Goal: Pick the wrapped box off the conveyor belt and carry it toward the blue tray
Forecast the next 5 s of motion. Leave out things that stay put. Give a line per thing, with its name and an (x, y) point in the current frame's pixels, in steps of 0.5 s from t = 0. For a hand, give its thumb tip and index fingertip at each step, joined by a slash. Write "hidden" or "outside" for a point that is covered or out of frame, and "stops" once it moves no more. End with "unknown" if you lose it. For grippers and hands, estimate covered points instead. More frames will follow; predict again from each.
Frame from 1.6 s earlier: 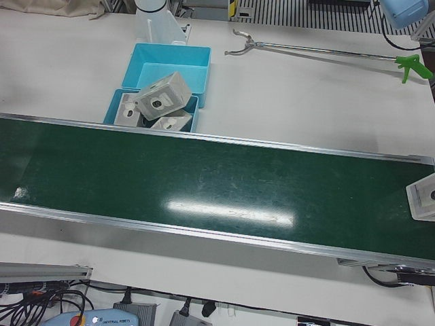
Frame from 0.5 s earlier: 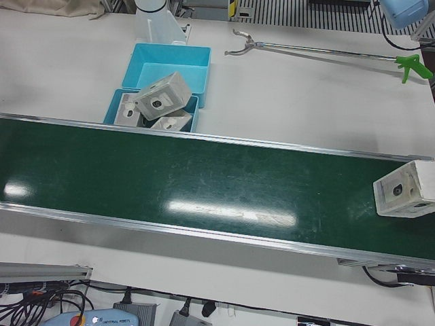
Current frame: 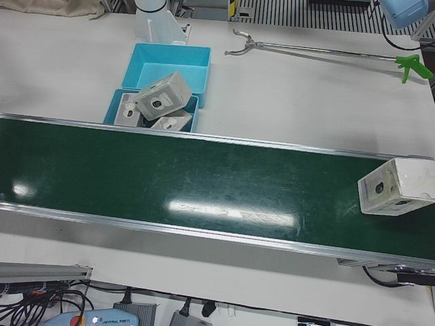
white wrapped box: (397, 186) (380, 184) (364, 183) (347, 181) (331, 179) (316, 177) (299, 175) (283, 173) (265, 171) (248, 169) (230, 167)

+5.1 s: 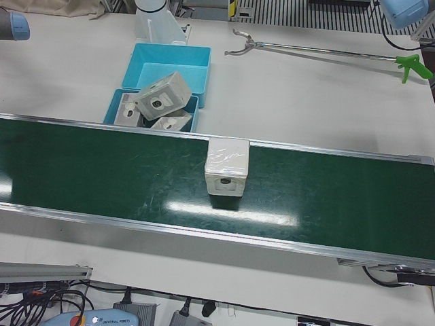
white wrapped box: (227, 167) (210, 165) (194, 164) (178, 162) (163, 160) (148, 158) (133, 156) (118, 154) (102, 153) (87, 151) (73, 149)

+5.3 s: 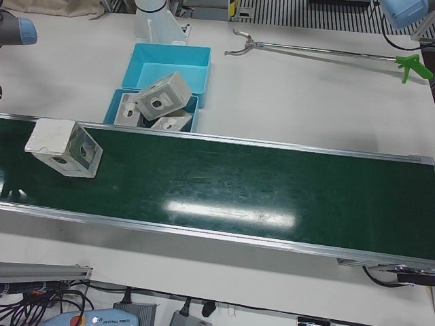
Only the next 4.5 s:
white wrapped box: (65, 148) (51, 146) (37, 145) (23, 143) (12, 139) (6, 132) (1, 125) (23, 88) (62, 83) (102, 84)
five-fingered robot hand: (0, 94)/(0, 137) (1, 96)/(0, 141) (3, 98)/(0, 145) (4, 100)/(0, 148) (5, 101)/(0, 149) (2, 102)/(0, 147) (0, 102)/(0, 145) (21, 67)/(15, 113) (61, 61)/(55, 104) (101, 59)/(97, 98)

